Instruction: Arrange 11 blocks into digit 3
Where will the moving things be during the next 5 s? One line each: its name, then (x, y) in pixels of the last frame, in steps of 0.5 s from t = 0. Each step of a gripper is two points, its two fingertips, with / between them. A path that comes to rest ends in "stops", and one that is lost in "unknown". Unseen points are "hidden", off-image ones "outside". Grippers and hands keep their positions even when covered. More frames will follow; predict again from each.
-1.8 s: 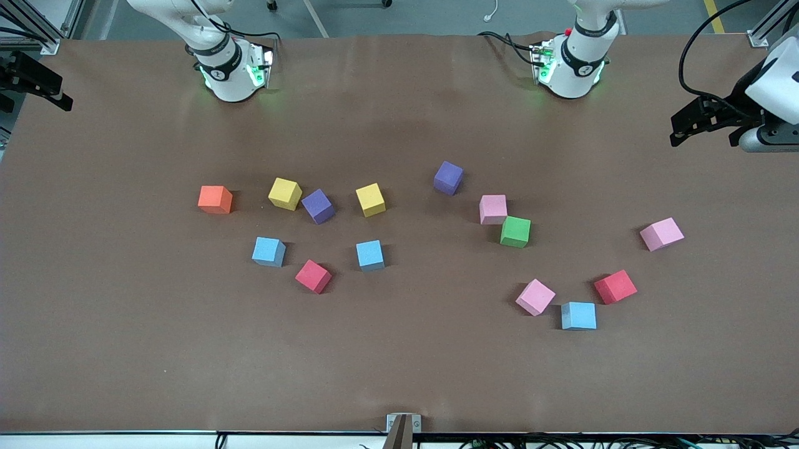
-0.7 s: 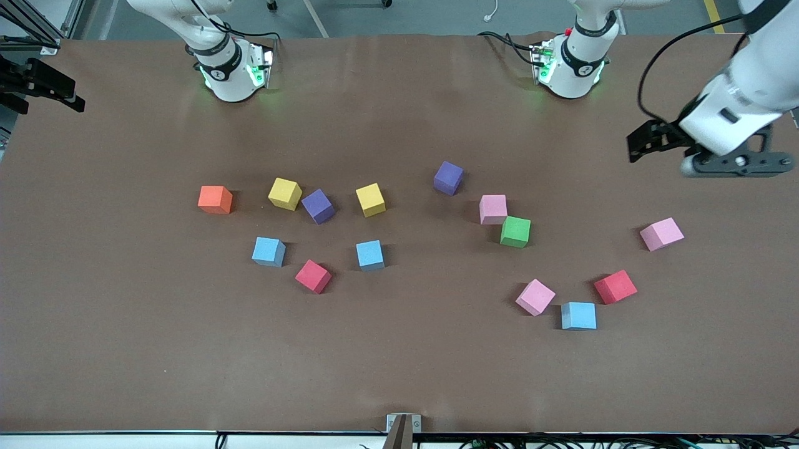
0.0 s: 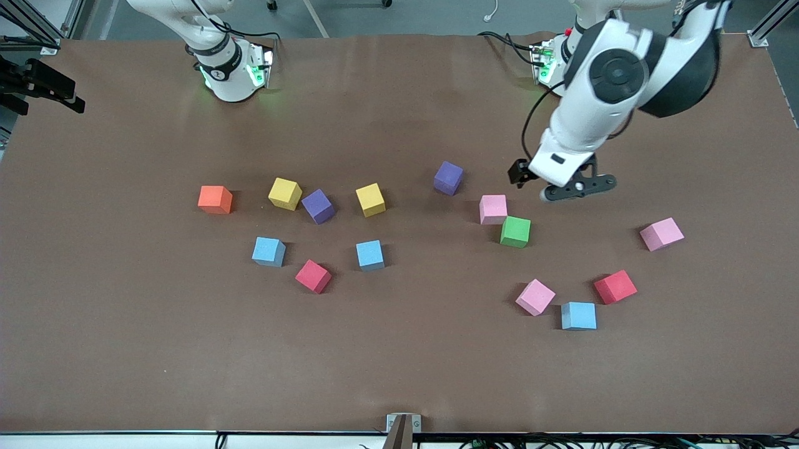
robot's left gripper: (520, 185)/(560, 177) (487, 195)/(515, 174) (473, 202)/(489, 174) (449, 191)/(459, 164) (447, 190)/(457, 163) (444, 185)/(452, 169) (429, 180)/(443, 171) (420, 169)/(437, 166) (413, 170)/(430, 167) stops
robot's right gripper: (29, 110)/(82, 108) (31, 114)/(84, 111) (30, 119)/(83, 117) (47, 183)/(94, 183) (71, 198)/(115, 202) (140, 195)/(180, 211) (214, 182)/(248, 206) (273, 182)/(299, 209) (324, 180)/(344, 206) (338, 185)/(354, 212) (349, 184)/(365, 210)

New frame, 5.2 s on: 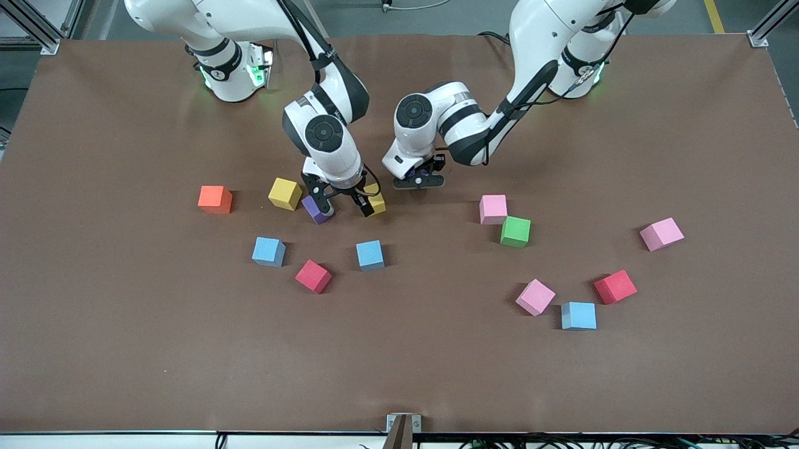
yellow block: (371, 200) (371, 200) (371, 199) (370, 198) (365, 193) (358, 180) (367, 175) (375, 177) (382, 176) stops
robot's left gripper: (409, 174)/(426, 173) (408, 175)/(427, 173) (403, 176)/(433, 173) (406, 183)/(437, 177) (451, 199)/(485, 186) (494, 217)/(526, 200) (491, 221)/(521, 208) (490, 221)/(520, 212) (482, 218)/(513, 211) (476, 212)/(502, 208) (481, 214)/(498, 211)
robot's right gripper: (351, 185)/(366, 211) (361, 186)/(375, 211) (360, 186)/(374, 211) (363, 191)/(371, 208) (361, 187)/(366, 205) (352, 169)/(354, 189) (364, 164)/(365, 183) (372, 168)/(374, 185) (379, 169)/(381, 185) (381, 167)/(383, 183) (385, 169)/(387, 185)

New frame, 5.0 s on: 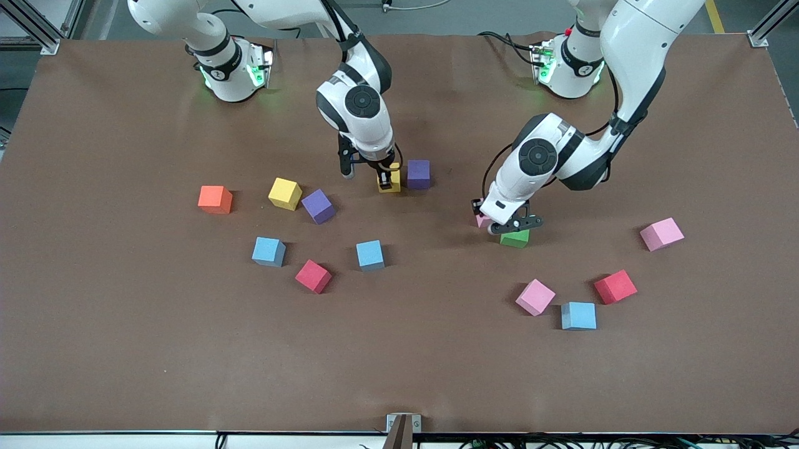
pink block: (489, 213) (485, 214) (480, 208) (472, 200) (454, 192) (444, 180) (442, 177) stops
robot's left gripper: (481, 214)/(498, 211) (480, 217)/(495, 210) (477, 213)/(489, 200) (473, 210)/(477, 193) (458, 199)/(456, 182) (448, 186)/(446, 169) (445, 184)/(443, 167) stops

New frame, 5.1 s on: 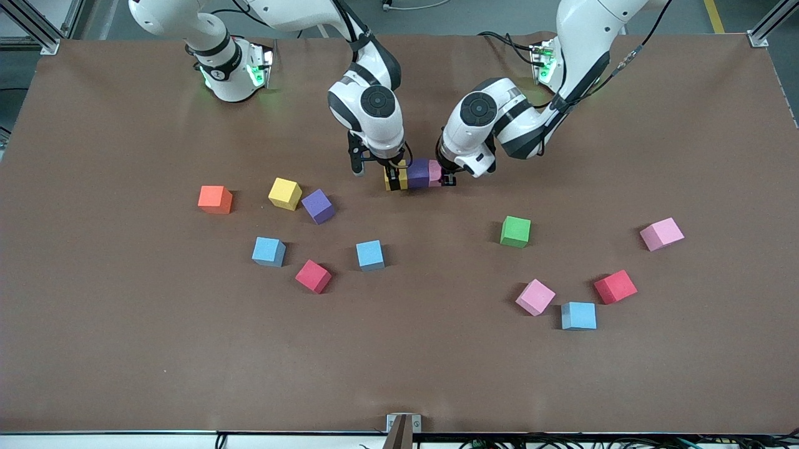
purple block: (317, 206) (317, 206) (317, 206) (317, 206) (317, 206) (317, 206) (317, 206) (319, 206) (322, 206) (343, 203) (365, 205)
robot's left gripper: (441, 181)/(440, 165) (441, 181)/(440, 166) (440, 183)/(440, 167) (440, 185)/(439, 168) (441, 190)/(440, 161) (439, 191)/(438, 161) (437, 197)/(435, 167) (454, 226)/(453, 194) (487, 249)/(488, 215) (518, 263)/(524, 229) (533, 272)/(541, 239)
robot's right gripper: (390, 159)/(395, 186) (388, 159)/(392, 187) (372, 156)/(378, 186) (337, 173)/(349, 202) (306, 183)/(322, 209) (301, 187)/(320, 210) (302, 196)/(321, 218) (304, 198)/(322, 219) (312, 202)/(324, 217) (330, 198)/(342, 213) (361, 202)/(380, 213)

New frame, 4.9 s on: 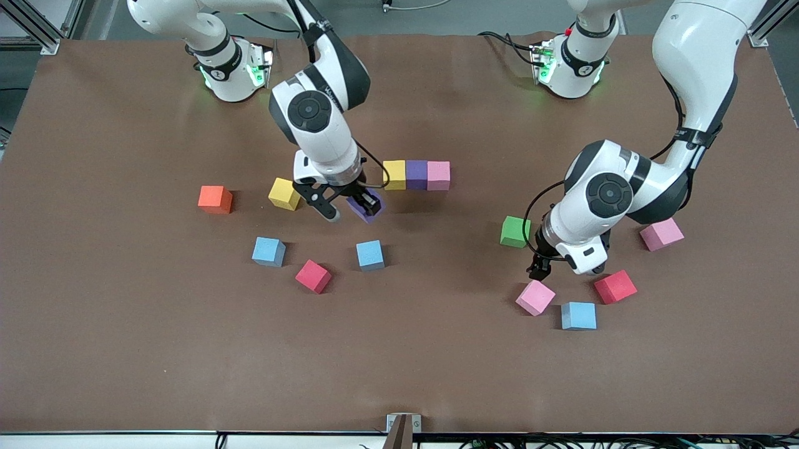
purple block: (365, 205) hidden hidden hidden hidden hidden hidden hidden (395, 196) stops
green block: (516, 231) (516, 231) (516, 231) (516, 231) (516, 231) (515, 231) (515, 233) (516, 246) (516, 257) (512, 263) (507, 264)
robot's left gripper: (531, 271)/(538, 237) (538, 273)/(547, 241) (536, 269)/(543, 236) (527, 256)/(533, 224) (522, 244)/(527, 213) (516, 242)/(521, 212) (515, 242)/(519, 222) (517, 256)/(520, 238) (520, 268)/(524, 249) (514, 274)/(519, 254) (508, 275)/(513, 255)
robot's right gripper: (354, 199)/(371, 212) (374, 204)/(397, 205) (372, 210)/(394, 207) (377, 211)/(398, 210) (381, 212)/(402, 211) (382, 207)/(403, 206) (384, 204)/(405, 204) stops

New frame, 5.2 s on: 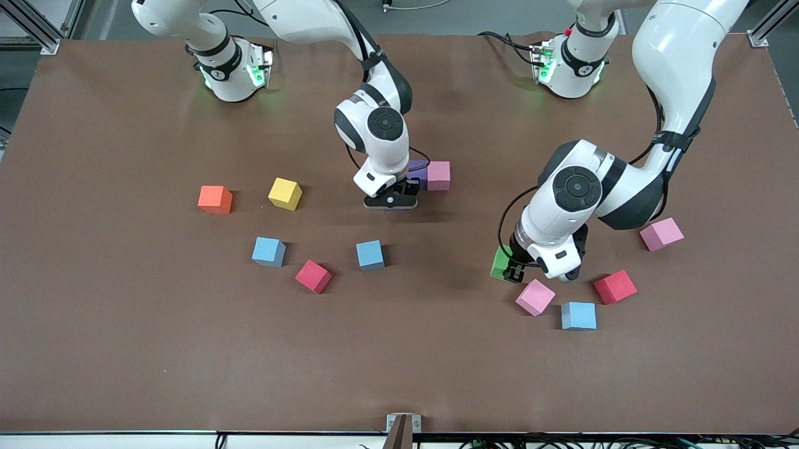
robot's right gripper: (384, 199)/(403, 199) (385, 199)/(404, 199) (385, 199)/(404, 199) (385, 199)/(404, 198) (385, 199)/(404, 198) (385, 199)/(404, 198) (385, 199)/(404, 198) (381, 199)/(405, 199) (376, 200)/(408, 199) (359, 205)/(393, 207) (305, 231)/(338, 242)

